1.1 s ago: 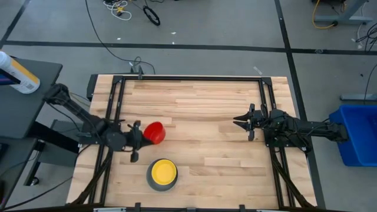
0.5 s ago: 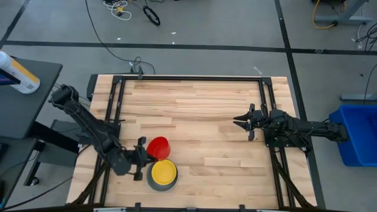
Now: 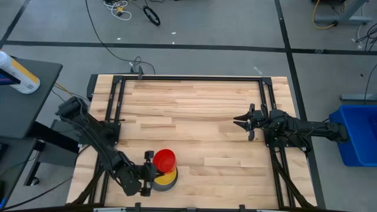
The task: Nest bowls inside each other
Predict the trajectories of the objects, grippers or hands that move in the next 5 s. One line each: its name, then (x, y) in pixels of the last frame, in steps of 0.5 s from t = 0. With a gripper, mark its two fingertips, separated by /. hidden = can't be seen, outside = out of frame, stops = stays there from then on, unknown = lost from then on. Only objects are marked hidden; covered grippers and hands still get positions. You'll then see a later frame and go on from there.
red bowl: (164, 161) (163, 165) (162, 168) stops
robot's left gripper: (164, 174)/(164, 174) (162, 178)/(162, 178) (161, 180)/(161, 180) (161, 181)/(161, 181) (161, 180)/(161, 181) (162, 177)/(161, 186) (165, 162)/(166, 175) (145, 153)/(144, 165) (139, 149)/(136, 160) (125, 164)/(116, 173) (136, 150)/(129, 160)

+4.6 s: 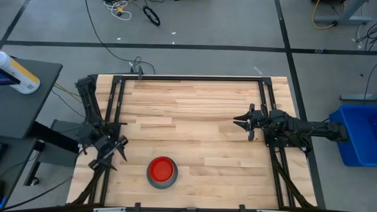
robot's left gripper: (126, 162)/(117, 170) (138, 147)/(132, 157) (146, 133)/(142, 143) (149, 126)/(146, 135) (150, 127)/(147, 136) (150, 127)/(147, 136) (150, 122)/(149, 131) stops

